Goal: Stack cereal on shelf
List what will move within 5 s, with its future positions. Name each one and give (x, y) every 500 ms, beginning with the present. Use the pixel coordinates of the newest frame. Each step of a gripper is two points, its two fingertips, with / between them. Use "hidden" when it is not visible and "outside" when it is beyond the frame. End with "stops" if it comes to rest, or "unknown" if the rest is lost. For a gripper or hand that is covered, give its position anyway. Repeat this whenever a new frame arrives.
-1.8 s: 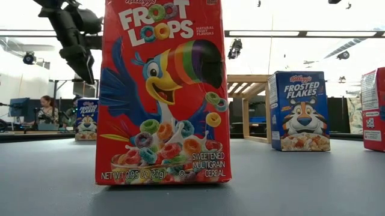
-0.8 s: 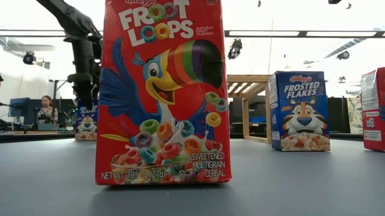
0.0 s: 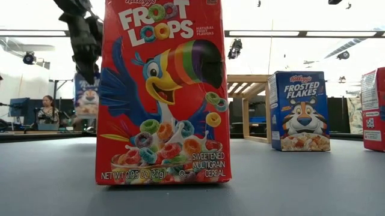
blue Frosted Flakes cereal box: (88, 95) (87, 51) (106, 0) hidden hidden hidden hidden hidden hidden hidden hidden
robot's left gripper: (90, 85)/(89, 82) (85, 41)/(83, 34) outside outside (151, 8)/(148, 2) (153, 4)/outside (153, 4)/outside (147, 1)/outside outside outside outside
robot's right gripper: outside outside outside outside outside/(204, 0) (180, 11)/(186, 24) (183, 15)/(186, 24) (185, 16)/(187, 23) (201, 5)/(201, 11) (211, 28)/(211, 32) (198, 59)/(198, 62)

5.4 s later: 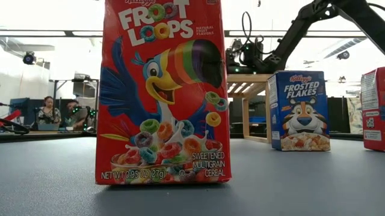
robot's left gripper: outside outside outside outside outside (137, 1)/outside (159, 31)/(155, 19) (168, 51)/(167, 40) (165, 60)/(162, 44) (151, 84)/(147, 72) (157, 101)/(154, 92)
robot's right gripper: (201, 67)/(201, 70) (202, 74)/(202, 77) (203, 75)/(203, 78) (207, 70)/(208, 75) (225, 35)/(223, 42) (250, 18)/(245, 28) (262, 23)/(255, 34) (265, 29)/(257, 40) (264, 31)/(257, 41) (260, 38)/(254, 48) (260, 38)/(254, 48)

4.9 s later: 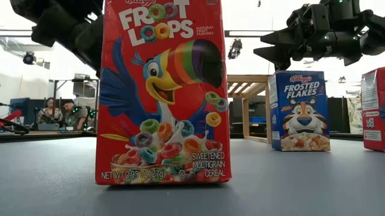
robot's left gripper: (156, 97)/(153, 88) (164, 90)/(162, 83) (169, 77)/(168, 70) (183, 42)/(183, 33) (183, 30)/(185, 22) (181, 26)/(184, 19) (179, 28)/(183, 22) (180, 26)/(185, 19) (185, 26)/(189, 18) (187, 23)/(191, 14) (187, 23)/(191, 14)
robot's right gripper: (260, 38)/(254, 48) (260, 38)/(254, 48) (260, 38)/(254, 48) (261, 28)/(253, 39) (245, 29)/(238, 43) (214, 44)/(210, 58) (214, 44)/(207, 60) (210, 44)/(205, 59) (210, 42)/(205, 58) (211, 39)/(205, 55) (211, 38)/(205, 53)

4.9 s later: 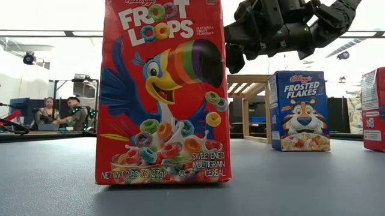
robot's left gripper: (187, 23)/(191, 14) (187, 23)/(191, 14) (187, 23)/(191, 14) (187, 23)/(191, 14) (190, 16)/(194, 4) (171, 18)/(176, 4) outside outside (137, 6)/outside stops
robot's right gripper: (211, 38)/(205, 54) (211, 38)/(205, 53) (212, 37)/(205, 52) (210, 38)/(206, 48) (210, 37)/(206, 47) (209, 38)/(206, 47) (214, 29)/(213, 36) (209, 42)/(210, 47) (204, 61)/(204, 65) stops

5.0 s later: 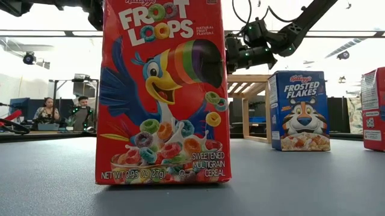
blue Frosted Flakes cereal box: (299, 111) (299, 111) (299, 111) (299, 111) (299, 111) (299, 111) (299, 111) (300, 109) (301, 107) (288, 93) (254, 62)
robot's left gripper: (137, 6)/outside (137, 7)/outside (137, 7)/outside (137, 10)/outside (137, 11)/outside (137, 11)/outside (137, 11)/outside (137, 12)/outside (142, 17)/outside stops
robot's right gripper: (205, 63)/(205, 67) (205, 63)/(205, 67) (206, 61)/(207, 68) (226, 49)/(224, 59) (261, 41)/(253, 55) (296, 9)/(276, 32) (309, 29)/(286, 50) (310, 62)/(289, 76) (304, 84)/(291, 91) (299, 69)/(288, 75) (265, 24)/(257, 31)

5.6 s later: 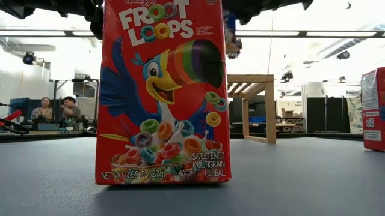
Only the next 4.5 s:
robot's right gripper: (221, 5)/(219, 11) (201, 24)/(200, 28) (200, 33)/(199, 37) (198, 33)/(197, 37) (196, 37)/(196, 41) (197, 36)/(197, 42) (206, 26)/(205, 34) (216, 23)/(215, 29) (228, 26)/(225, 34) (213, 42)/(211, 50)

